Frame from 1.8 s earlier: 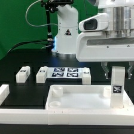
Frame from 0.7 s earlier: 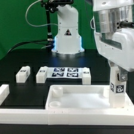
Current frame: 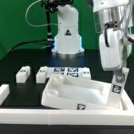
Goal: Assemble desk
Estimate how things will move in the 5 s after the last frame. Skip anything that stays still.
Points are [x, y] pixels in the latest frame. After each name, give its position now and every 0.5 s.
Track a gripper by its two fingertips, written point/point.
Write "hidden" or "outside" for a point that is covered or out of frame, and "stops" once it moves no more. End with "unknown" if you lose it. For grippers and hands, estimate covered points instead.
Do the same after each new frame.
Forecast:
white square tabletop: [82, 94] [82, 98] stops
white table leg with markers: [117, 89] [113, 88] stops
gripper: [123, 77]/[121, 81] [125, 76]/[123, 83] [131, 57]/[132, 60] [131, 58]/[132, 61] [118, 56]/[128, 58] [115, 58]/[132, 58] [103, 67]/[123, 67] [98, 68]/[120, 67] [85, 73]/[105, 71] [84, 73]/[104, 71] [78, 73]/[97, 73]

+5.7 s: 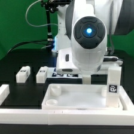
white table leg with markers: [86, 76] [86, 76] [86, 76] [86, 76] [81, 71] [71, 61] [70, 60] [63, 54] [61, 59] [57, 63] [57, 74]
gripper: [78, 75]/[96, 75] [77, 77]/[95, 77] [79, 78]/[94, 79] [83, 78]/[90, 78] [82, 75]/[89, 75] [66, 61]/[74, 61] [67, 62]/[76, 62] [58, 51]/[68, 50] [54, 50]/[64, 50] [50, 51]/[61, 51] [53, 65]/[64, 65]

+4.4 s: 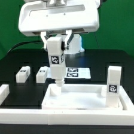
white square tabletop: [82, 98] [82, 98] [82, 98] [82, 98] [82, 98] [80, 98] stops
white table leg with markers: [113, 88] [113, 88] [113, 88] [113, 88] [112, 88] [110, 88] stops
white table leg with markers: [57, 60] [58, 74] [55, 76] [52, 78] [49, 80] [48, 82] stops
gripper: [50, 50]/[61, 50] [52, 63]/[63, 63] [50, 67]/[61, 67] [46, 67]/[57, 68] [44, 69]/[55, 70] [43, 72]/[54, 73] [43, 72]/[54, 73] [37, 72]/[60, 74] [37, 72]/[60, 74] [34, 65]/[58, 66] [38, 70]/[63, 70]

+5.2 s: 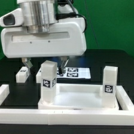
white square tabletop: [80, 98] [81, 98] [83, 99] [86, 99] stops
white table leg with markers: [110, 88] [112, 88] [114, 87] [117, 87] stops
white table leg with markers: [49, 83] [47, 83] [49, 83] [53, 84] [55, 84] stops
gripper: [35, 74]/[59, 74] [39, 74]/[54, 75] [45, 75]/[52, 76] [52, 75]/[53, 78] [55, 74]/[60, 79] [52, 74]/[70, 78] [43, 75]/[67, 75] [49, 75]/[59, 76] [53, 74]/[54, 77] [52, 73]/[52, 79] [46, 75]/[63, 77]

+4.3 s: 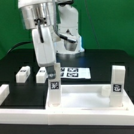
gripper: [52, 74]/[52, 77] [48, 74]/[63, 77] [41, 76]/[65, 75] [46, 76]/[58, 75] [50, 75]/[56, 77] [52, 75]/[52, 78] [46, 76]/[64, 78] [42, 80]/[68, 78] [46, 80]/[62, 80] [49, 79]/[58, 81] [51, 78]/[52, 82]

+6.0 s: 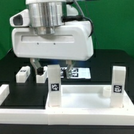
gripper: [41, 75]/[65, 77] [37, 79]/[62, 78] [45, 79]/[56, 79] [47, 78]/[53, 81] [50, 77]/[50, 81] [49, 74]/[65, 78] [45, 73]/[68, 75] [44, 77]/[60, 77] [47, 77]/[57, 78] [52, 76]/[56, 80] [54, 76]/[52, 80]

